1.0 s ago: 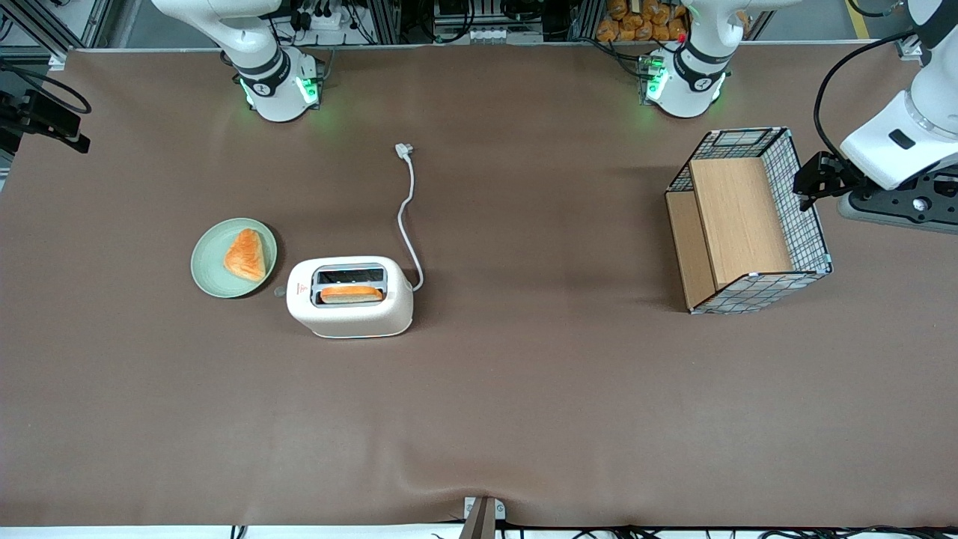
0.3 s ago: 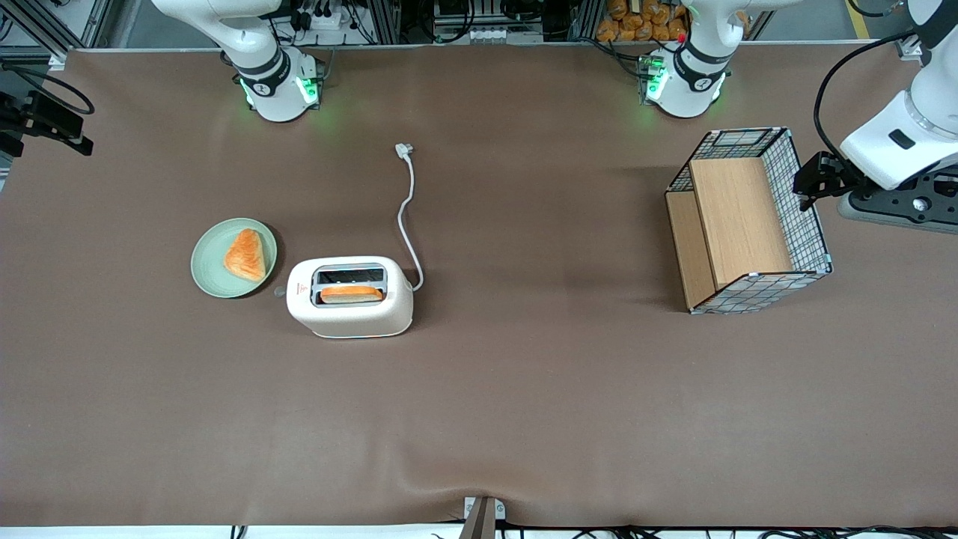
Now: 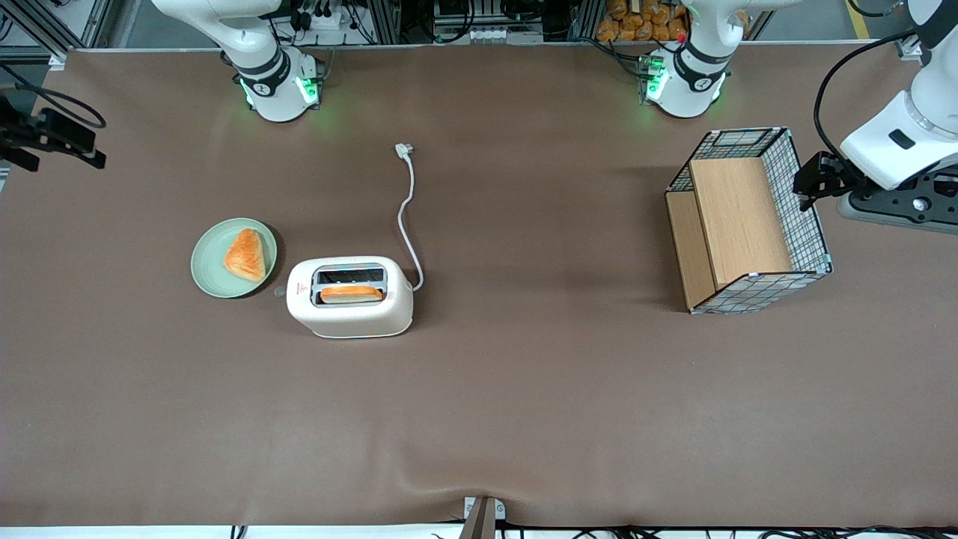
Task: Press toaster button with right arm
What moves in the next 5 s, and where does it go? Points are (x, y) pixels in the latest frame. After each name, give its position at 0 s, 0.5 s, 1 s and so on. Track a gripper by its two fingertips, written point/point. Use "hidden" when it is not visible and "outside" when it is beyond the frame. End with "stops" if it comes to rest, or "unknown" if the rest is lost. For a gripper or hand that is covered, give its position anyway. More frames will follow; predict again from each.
gripper: (42, 166)/(102, 163) (78, 188)/(136, 182) (91, 189)/(145, 184) (135, 201)/(162, 197) (183, 219)/(183, 219) (205, 239)/(206, 239) (224, 254)/(224, 254) (241, 265)/(241, 265) (251, 281)/(251, 281) (268, 288)/(268, 288) (278, 292)/(278, 292)

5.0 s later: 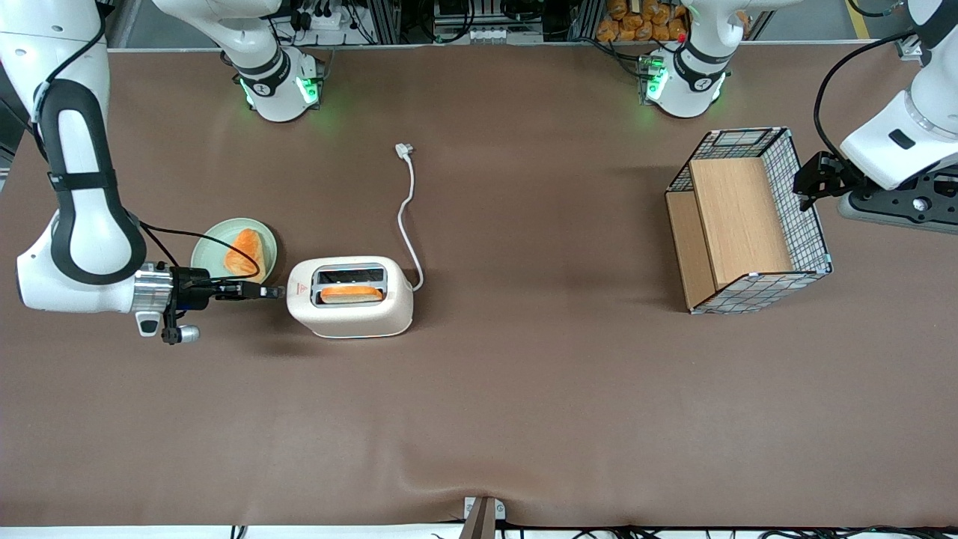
gripper: (278, 292)/(278, 292) (285, 294)/(285, 294) (292, 298)/(292, 298) (294, 299)/(294, 299) (293, 300)/(293, 300) (293, 300)/(293, 300) (286, 299)/(286, 299) (241, 282)/(241, 282) (162, 242)/(174, 240) (70, 201)/(120, 195) (43, 187)/(104, 182)

